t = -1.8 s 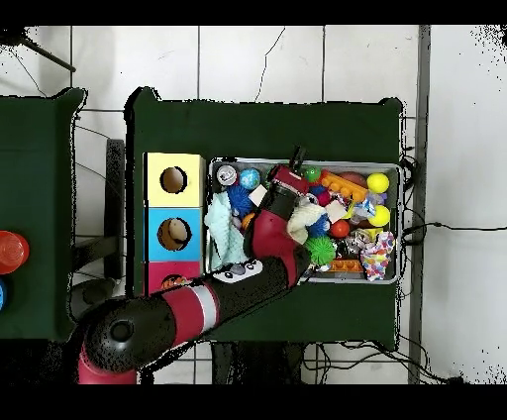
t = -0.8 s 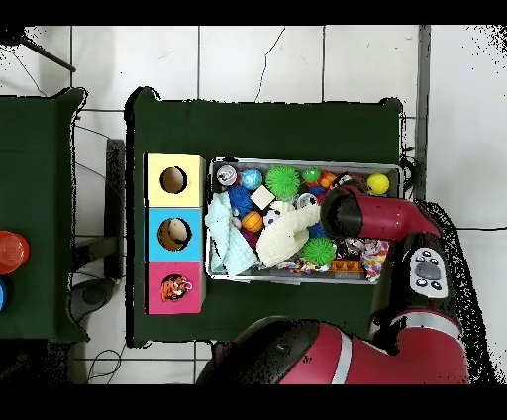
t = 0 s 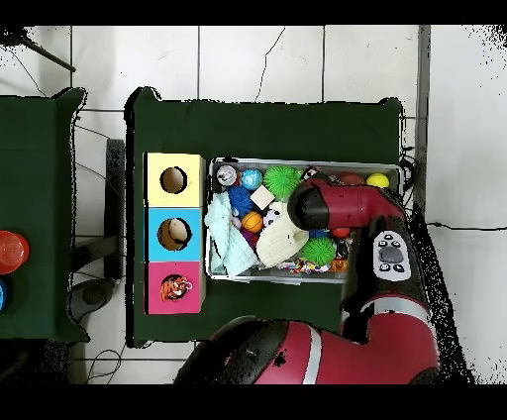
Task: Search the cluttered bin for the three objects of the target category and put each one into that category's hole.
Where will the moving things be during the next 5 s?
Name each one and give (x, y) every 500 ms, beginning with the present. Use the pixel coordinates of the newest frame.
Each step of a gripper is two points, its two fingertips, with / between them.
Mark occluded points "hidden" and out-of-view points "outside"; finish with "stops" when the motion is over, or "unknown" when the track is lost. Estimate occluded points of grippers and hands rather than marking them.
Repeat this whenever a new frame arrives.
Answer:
gripper: (325, 176)/(325, 176) (313, 175)/(313, 175) (310, 175)/(310, 175) (309, 175)/(309, 175) (308, 176)/(308, 176) (307, 176)/(307, 176) (306, 185)/(306, 185) (313, 201)/(313, 201) (317, 207)/(317, 207) (304, 223)/(304, 223) (272, 236)/(272, 236)

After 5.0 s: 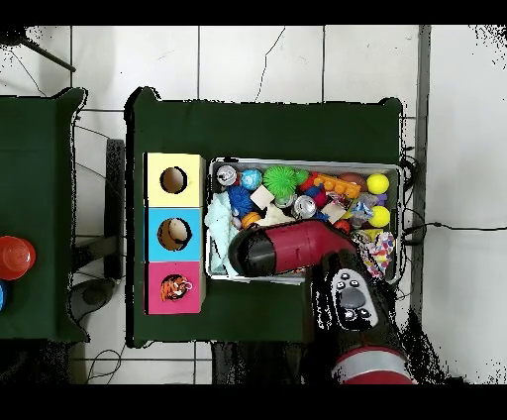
gripper: (272, 236)/(272, 236) (257, 247)/(257, 247) (288, 242)/(288, 242) (313, 230)/(313, 230) (315, 231)/(315, 231) (294, 235)/(294, 235) (263, 250)/(263, 250) (250, 269)/(250, 269) (253, 266)/(253, 266) (235, 274)/(235, 274) (220, 290)/(220, 290)

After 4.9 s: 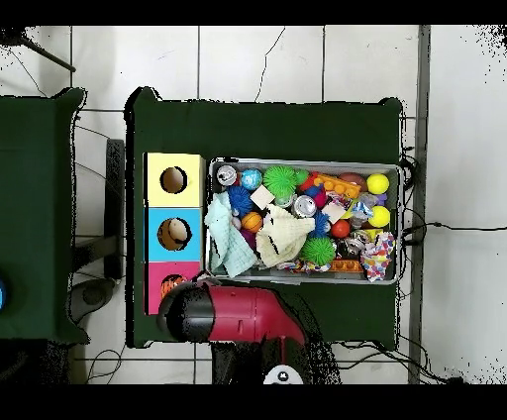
gripper: (221, 288)/(221, 288) (216, 296)/(216, 296) (209, 302)/(209, 302) (202, 306)/(202, 306) (198, 304)/(198, 304) (188, 301)/(188, 301) (191, 299)/(191, 299) (196, 295)/(196, 295) stops

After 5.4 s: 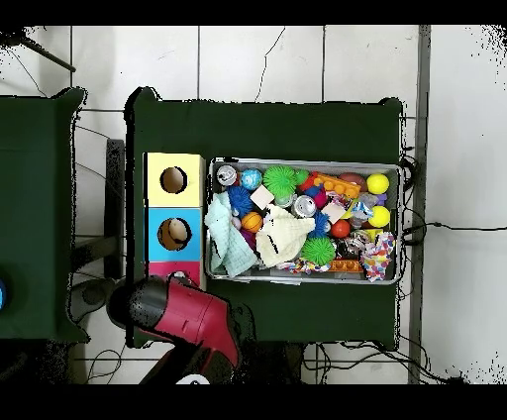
gripper: (195, 293)/(195, 293) (195, 292)/(195, 292) (195, 292)/(195, 292) (195, 292)/(195, 292) (195, 292)/(195, 292) (196, 286)/(196, 286) (206, 262)/(206, 262) (228, 234)/(228, 234) (203, 224)/(203, 224) (181, 225)/(181, 225) (184, 230)/(184, 230)

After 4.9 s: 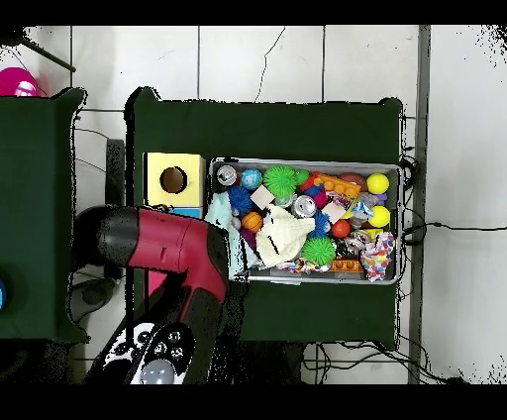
gripper: (183, 229)/(183, 229) (189, 239)/(189, 239) (185, 255)/(185, 255) (168, 261)/(168, 261) (165, 261)/(165, 261) (159, 273)/(159, 273) (158, 283)/(158, 283) (174, 294)/(174, 294) (186, 296)/(186, 296) stops

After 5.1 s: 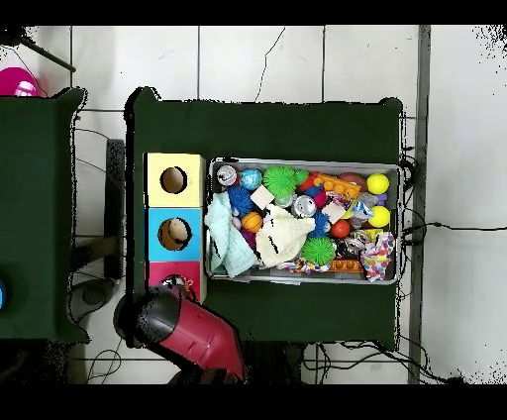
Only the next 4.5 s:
gripper: (185, 296)/(185, 296) (185, 296)/(185, 296) (185, 295)/(185, 295) (185, 295)/(185, 295) (185, 295)/(185, 295) (184, 295)/(184, 295) (184, 295)/(184, 295) (183, 294)/(183, 294) (181, 284)/(181, 284) (181, 283)/(181, 283)

